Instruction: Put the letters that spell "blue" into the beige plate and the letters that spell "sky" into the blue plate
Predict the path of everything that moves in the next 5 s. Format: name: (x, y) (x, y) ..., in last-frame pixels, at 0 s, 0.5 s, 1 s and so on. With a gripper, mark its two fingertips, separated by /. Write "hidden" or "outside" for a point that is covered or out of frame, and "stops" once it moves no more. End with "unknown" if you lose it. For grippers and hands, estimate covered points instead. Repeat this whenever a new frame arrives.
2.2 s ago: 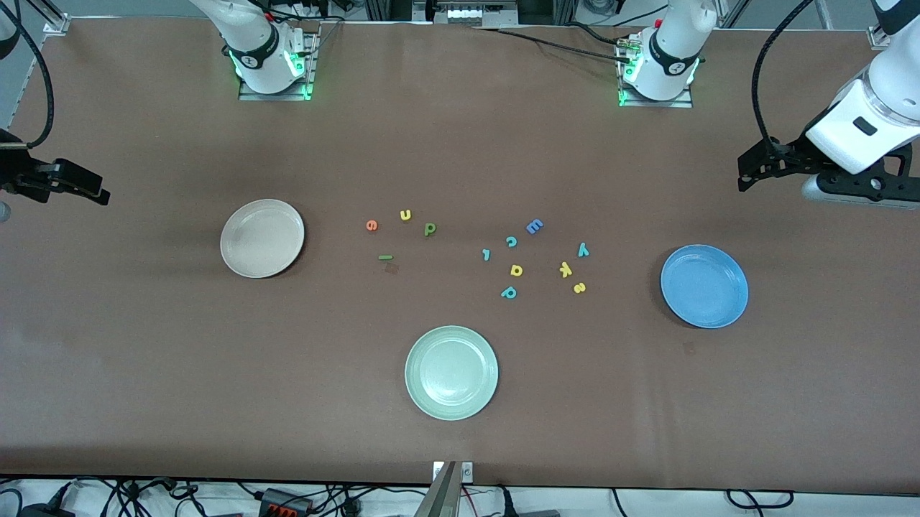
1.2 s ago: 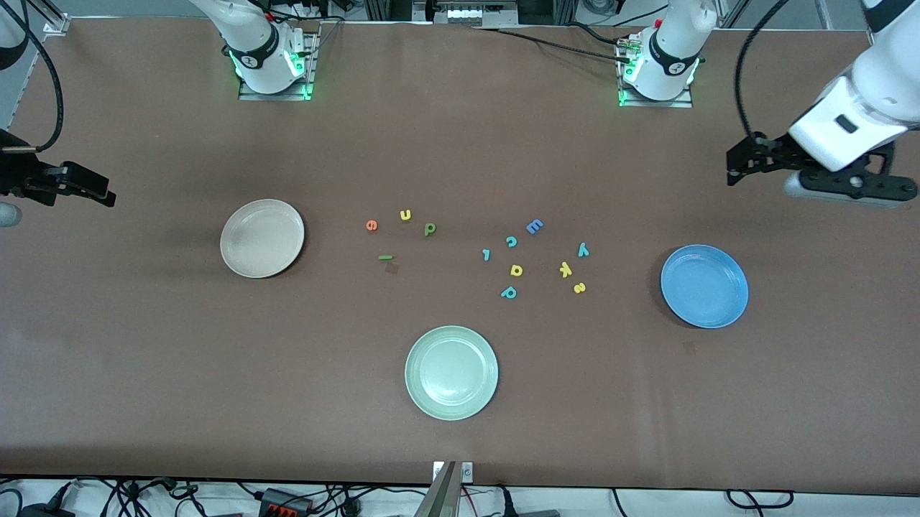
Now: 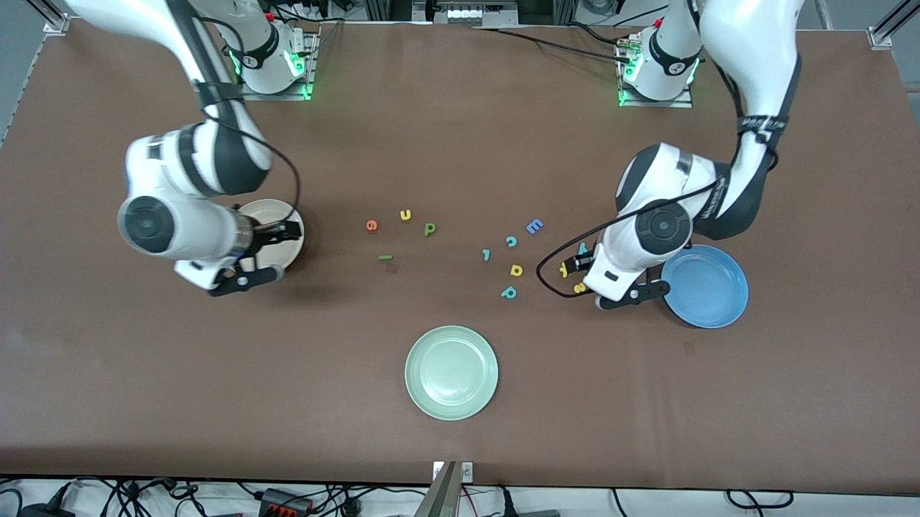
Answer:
orange letter e: (371, 225) hidden hidden hidden hidden hidden hidden hidden hidden (277, 238) (277, 238)
robot's left gripper: (577, 266)/(618, 255) (552, 271)/(587, 258) (551, 270)/(579, 259) (552, 272)/(572, 264) (555, 272)/(567, 267) (558, 271)/(567, 267) (607, 268)/(616, 265) (676, 271)/(685, 271) (672, 273)/(690, 275) (629, 279)/(667, 287) (574, 285)/(611, 277)
robot's right gripper: (252, 247)/(293, 236) (330, 233)/(368, 227) (350, 223)/(383, 224) (358, 223)/(384, 224) (361, 225)/(383, 226) (367, 226)/(377, 227) (313, 238)/(324, 239) (267, 234)/(278, 235) (252, 242)/(285, 240) (333, 250)/(366, 228) (365, 267)/(382, 236)

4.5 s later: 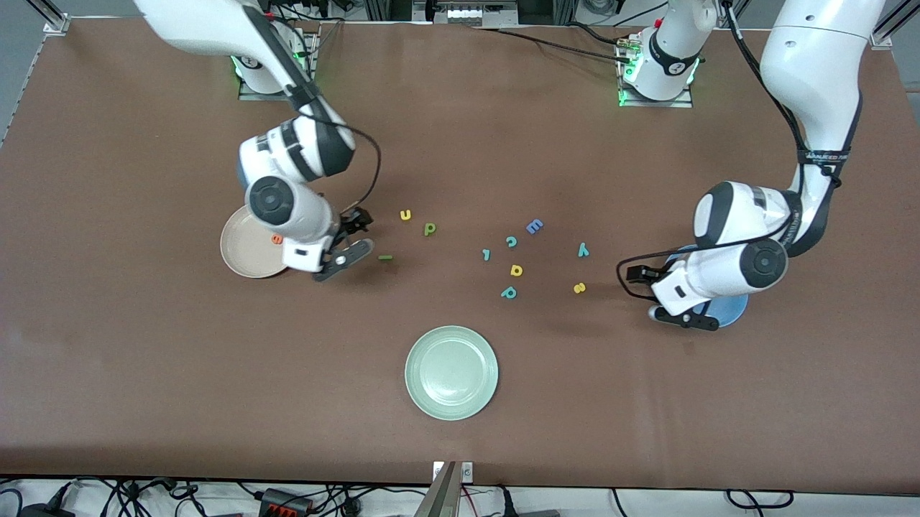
robot's left gripper: (632, 279)/(669, 286) (576, 285)/(613, 278) (571, 292)/(598, 284) (567, 290)/(591, 283) (573, 288)/(584, 285) (584, 281)/(594, 278) (649, 276)/(661, 275) (716, 281)/(727, 284) (706, 278)/(721, 285) (653, 264)/(691, 275) (583, 252)/(621, 254)
robot's right gripper: (329, 250)/(362, 229) (364, 266)/(382, 235) (374, 275)/(383, 249) (378, 272)/(382, 252) (381, 269)/(383, 255) (382, 265)/(382, 259) (364, 275)/(366, 271) (301, 263)/(303, 259) (244, 243)/(246, 240) (241, 245)/(256, 233) (313, 227)/(348, 210)

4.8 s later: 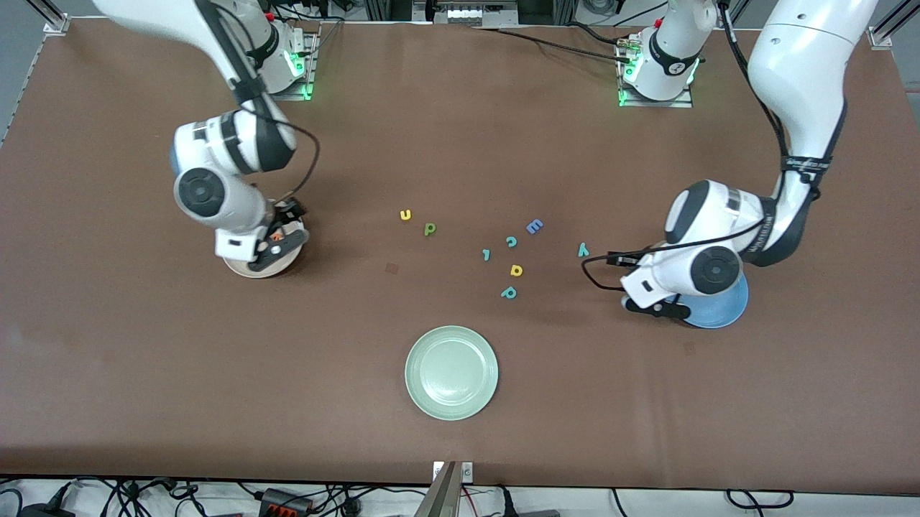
robot's left gripper: (614, 259)/(653, 264) (568, 251)/(604, 252) (566, 247)/(594, 248) (571, 250)/(592, 251) (580, 253)/(595, 254) (583, 253)/(592, 254) (598, 254)/(608, 254) (680, 271)/(691, 274) (699, 279)/(710, 282) (687, 276)/(719, 287) (704, 274)/(749, 289)
robot's right gripper: (271, 238)/(299, 220) (345, 217)/(381, 207) (389, 207)/(423, 204) (394, 211)/(420, 208) (398, 215)/(417, 214) (398, 218)/(414, 216) (401, 217)/(411, 216) (394, 229)/(404, 228) (327, 240)/(337, 241) (283, 236)/(294, 235) (274, 221)/(284, 221)

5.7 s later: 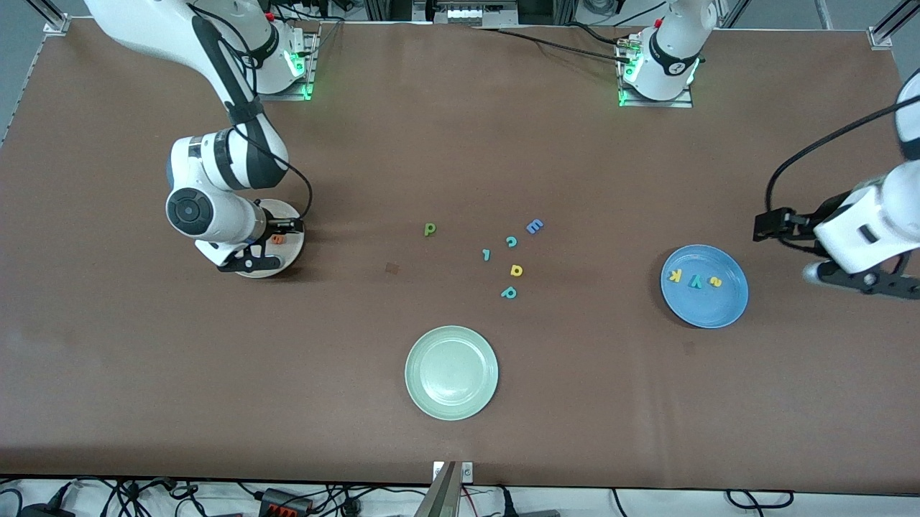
robot's left gripper: (756, 235)/(812, 245) (784, 198)/(844, 204) (762, 173)/(821, 181) (766, 179)/(824, 186) stops
robot's right gripper: (264, 232)/(294, 230) (341, 239)/(381, 237) (407, 231)/(442, 239) (421, 224)/(456, 233) (423, 226)/(451, 233) (421, 227)/(446, 234) (428, 231)/(440, 234) (418, 242)/(428, 245) (310, 253)/(321, 254) (260, 235)/(271, 235) (257, 233)/(267, 232)

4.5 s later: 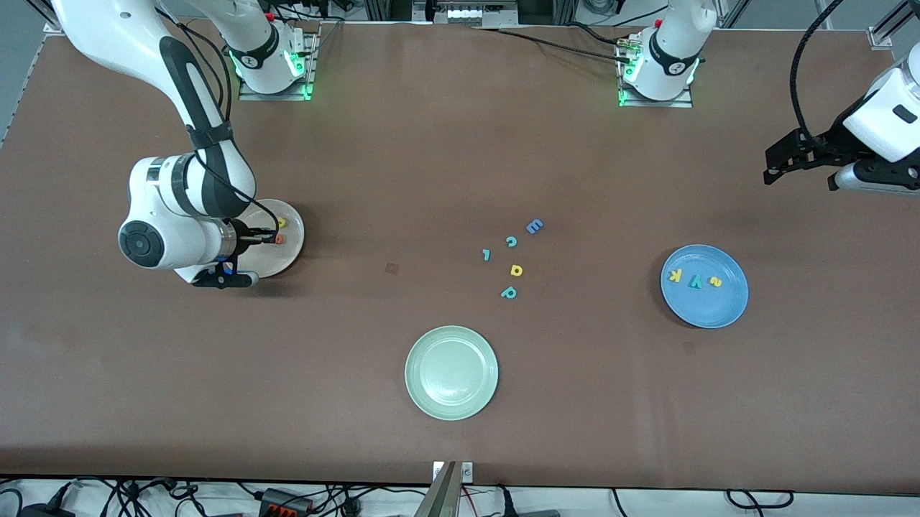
robot's right gripper: (260, 235)/(271, 235) (258, 233)/(268, 232) (247, 235)/(266, 233) (183, 229)/(225, 228) (106, 235)/(156, 234) (53, 227)/(107, 229) (50, 221)/(105, 223) (55, 199)/(110, 202) (57, 194)/(112, 197) (46, 189)/(102, 192) (46, 188)/(102, 191)

